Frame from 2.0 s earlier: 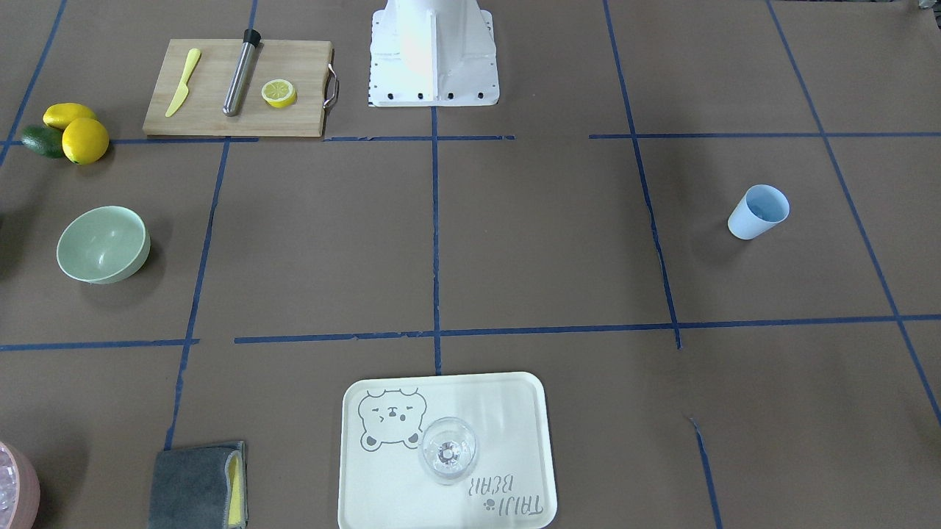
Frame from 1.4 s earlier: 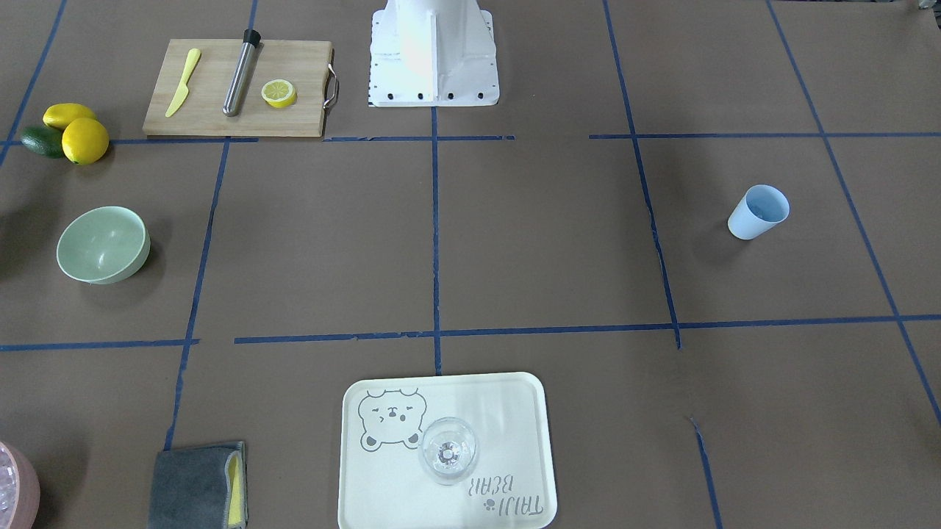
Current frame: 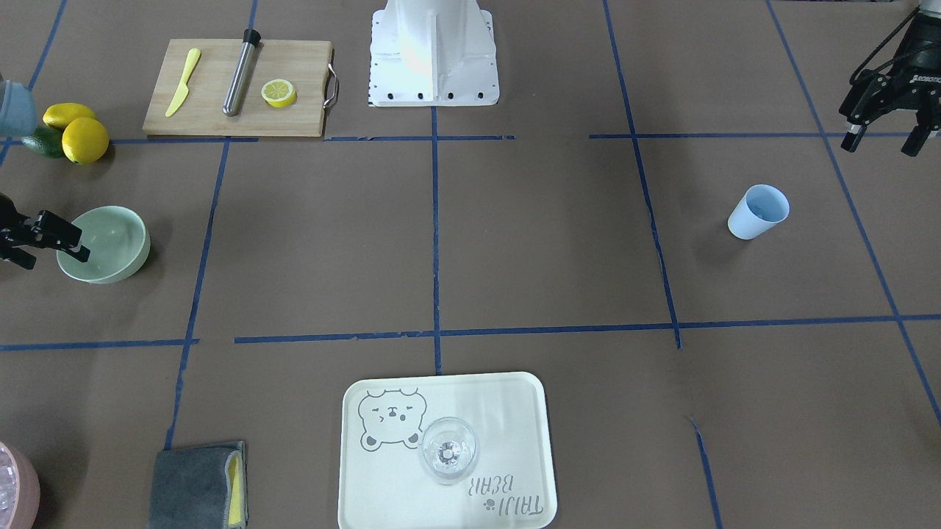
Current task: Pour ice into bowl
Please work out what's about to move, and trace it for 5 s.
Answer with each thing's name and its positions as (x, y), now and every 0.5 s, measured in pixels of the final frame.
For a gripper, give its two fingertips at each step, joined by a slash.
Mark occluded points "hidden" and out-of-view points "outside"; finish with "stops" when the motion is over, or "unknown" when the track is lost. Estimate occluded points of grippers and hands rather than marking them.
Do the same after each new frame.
green bowl: (103, 244) (107, 241) (111, 239) (123, 220) (198, 207) (307, 199) (413, 193) (494, 194) (514, 207) (532, 220) (543, 228)
robot's left gripper: (909, 154)/(852, 149) (894, 155)/(838, 152) (894, 156)/(838, 153) (877, 152)/(825, 149) (839, 143)/(793, 140) (792, 150)/(750, 151) (783, 165)/(743, 168) (777, 182)/(735, 186) (786, 190)/(742, 194) (791, 192)/(747, 197) (780, 201)/(736, 207)
robot's right gripper: (86, 258)/(36, 265) (93, 254)/(51, 259) (91, 250)/(82, 251) (97, 230)/(95, 230) (143, 219)/(140, 219) (264, 216)/(261, 216) (384, 195)/(381, 195) (460, 195)/(457, 195) (501, 212)/(498, 211) (512, 224)/(509, 223) (524, 226)/(499, 223)

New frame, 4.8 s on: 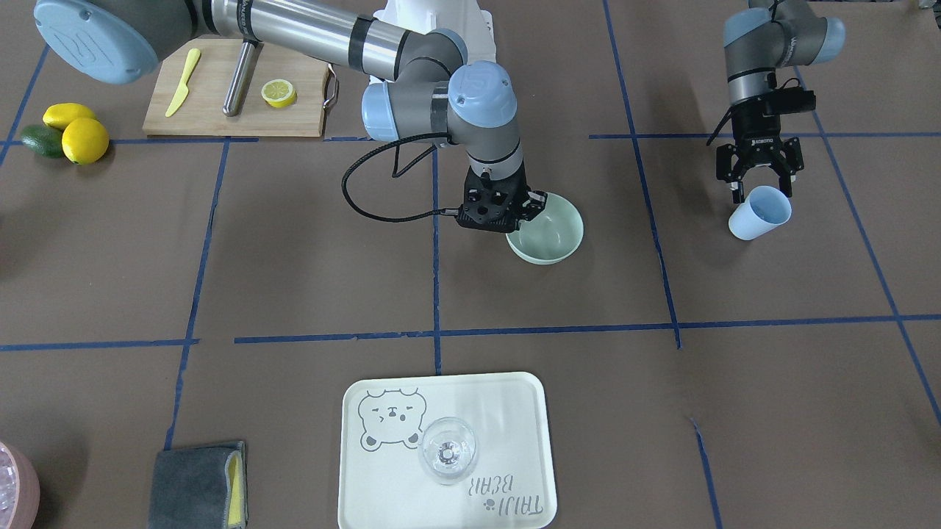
light blue cup: (759, 212) (759, 212) (759, 212) (759, 212) (760, 212) (755, 204) (749, 195) (733, 188) (690, 188) (661, 191) (643, 197)
robot's left gripper: (786, 198)/(742, 203) (776, 204)/(732, 209) (769, 213)/(726, 218) (784, 213)/(739, 220) (785, 216)/(740, 222) (777, 221)/(744, 226) (772, 209)/(735, 213) (759, 198)/(718, 202) (710, 200)/(667, 204) (676, 200)/(635, 207) (649, 207)/(616, 217)
robot's right gripper: (514, 226)/(508, 225) (534, 225)/(491, 220) (540, 222)/(493, 216) (544, 221)/(496, 216) (546, 220)/(497, 215) (510, 229)/(459, 220) (428, 248)/(376, 239) (369, 249)/(317, 242) (325, 234)/(274, 228) (305, 229)/(256, 226) (307, 227)/(258, 225)

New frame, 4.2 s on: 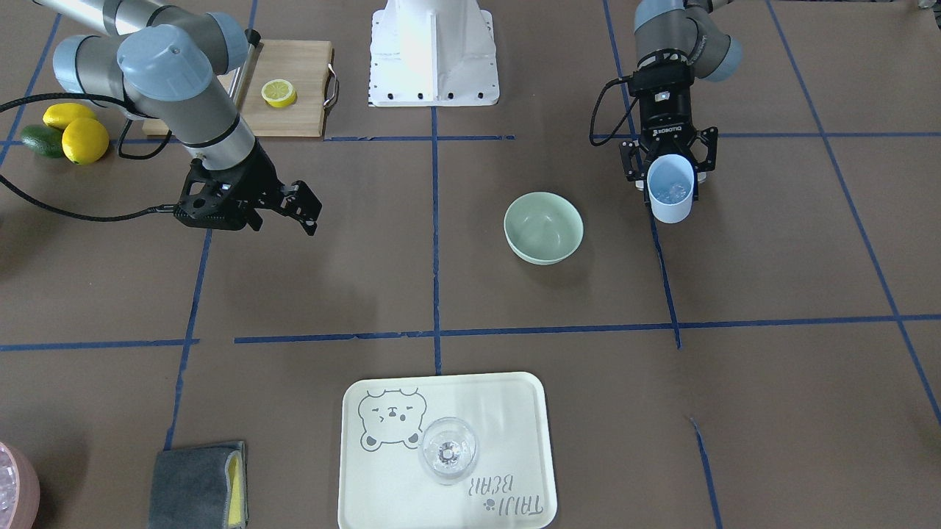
light blue cup: (670, 188) (653, 194) (636, 200) (623, 200) (618, 196) (614, 192) (611, 189) (612, 186) (615, 182) (622, 169) (604, 157)
pile of ice cubes: (670, 191) hidden hidden hidden hidden hidden (541, 237) stops
robot's left gripper: (693, 199)/(651, 204) (665, 203)/(627, 211) (643, 209)/(616, 220) (633, 204)/(618, 217) (617, 195)/(615, 210) (606, 191)/(611, 206) (608, 188)/(616, 203) (608, 186)/(616, 203) (618, 183)/(616, 202) (631, 166)/(616, 189) (625, 155)/(598, 175)
robot's right gripper: (312, 232)/(262, 228) (305, 228)/(257, 225) (309, 226)/(260, 225) (311, 226)/(262, 224) (313, 225)/(264, 224) (315, 225)/(266, 223) (317, 225)/(268, 223) (322, 224)/(274, 222) (331, 223)/(282, 221) stops

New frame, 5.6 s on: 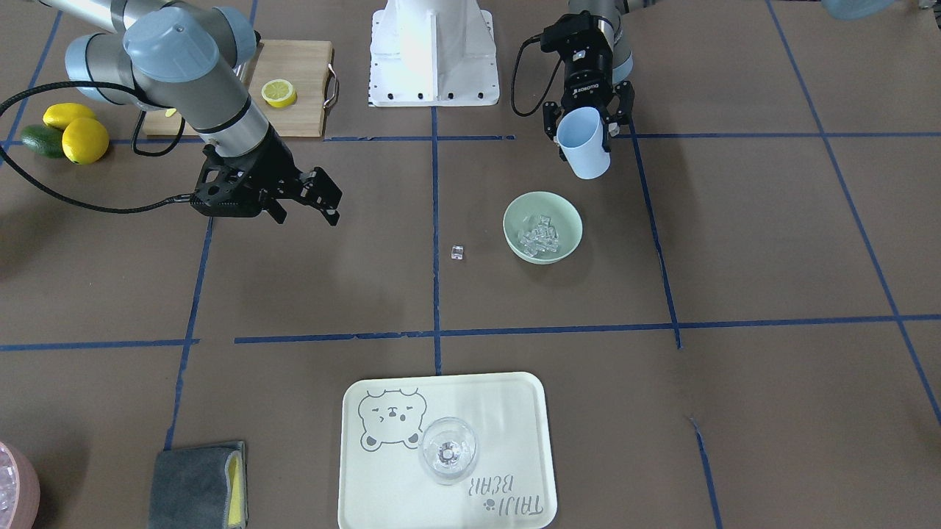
light blue cup: (582, 143) (588, 138) (594, 133) (599, 128) (665, 128) (737, 129) (783, 132) (781, 142) (766, 155) (769, 162) (771, 168)
robot's left gripper: (605, 149)/(567, 157) (587, 138)/(546, 134) (582, 134)/(543, 125) (612, 141)/(573, 133) (693, 145)/(654, 140) (780, 143)/(739, 139) (805, 140)/(764, 138) (801, 151)/(759, 153) (787, 165)/(745, 172) (775, 175)/(736, 176) (772, 180)/(736, 176)

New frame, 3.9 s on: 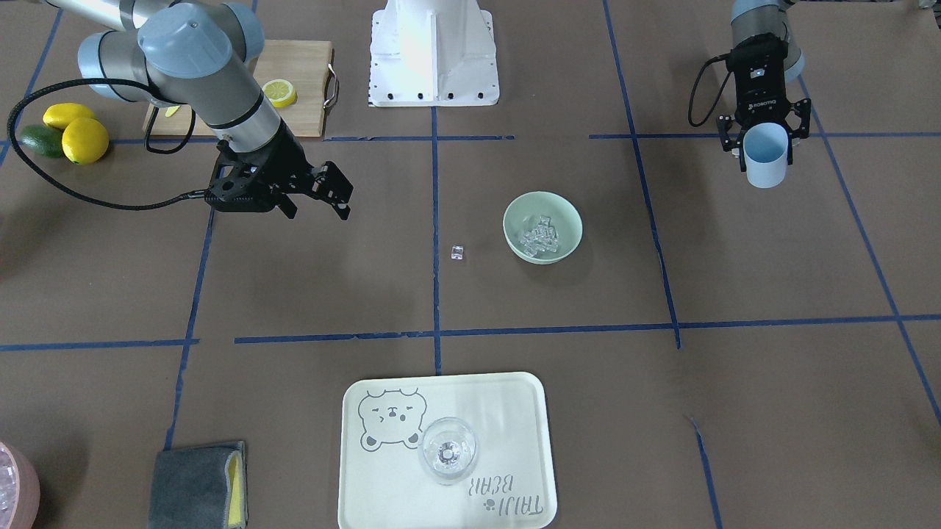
light blue cup: (766, 154) (768, 161) (771, 168) (773, 174) (772, 194) (772, 210) (773, 221) (773, 232) stops
robot's left gripper: (788, 163)/(746, 169) (777, 174)/(737, 176) (771, 179)/(735, 175) (787, 187)/(752, 184) (790, 207)/(752, 206) (784, 226)/(747, 227) (782, 238)/(746, 238) (788, 244)/(752, 245) (798, 244)/(748, 245) (802, 243)/(749, 243) (819, 236)/(764, 236)

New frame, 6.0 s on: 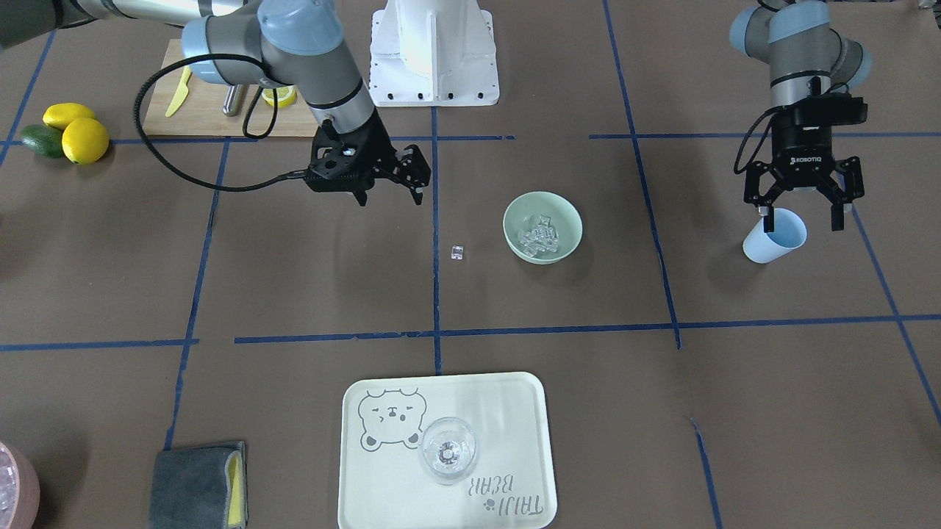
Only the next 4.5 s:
green bowl: (543, 228) (543, 228) (543, 228) (543, 228) (532, 224) (500, 212) (469, 201) (409, 201) (268, 232) (153, 244)
pile of ice cubes: (540, 237) (540, 237) (540, 237) (540, 237) (530, 233) (501, 223) (472, 212) (416, 212) (282, 242) (172, 253)
robot's left gripper: (837, 230)/(773, 232) (843, 235)/(776, 241) (859, 242)/(790, 247) (896, 246)/(825, 249) (931, 248)/(857, 252) outside/(883, 247) outside/(931, 230) outside outside outside
robot's right gripper: (418, 202)/(367, 203) (485, 217)/(435, 217) (524, 235)/(474, 233) (533, 233)/(486, 232) (521, 233)/(496, 233) (515, 230)/(512, 230) (489, 208)/(486, 209) (374, 209)/(371, 209) (227, 247)/(224, 247) (121, 254)/(117, 254)

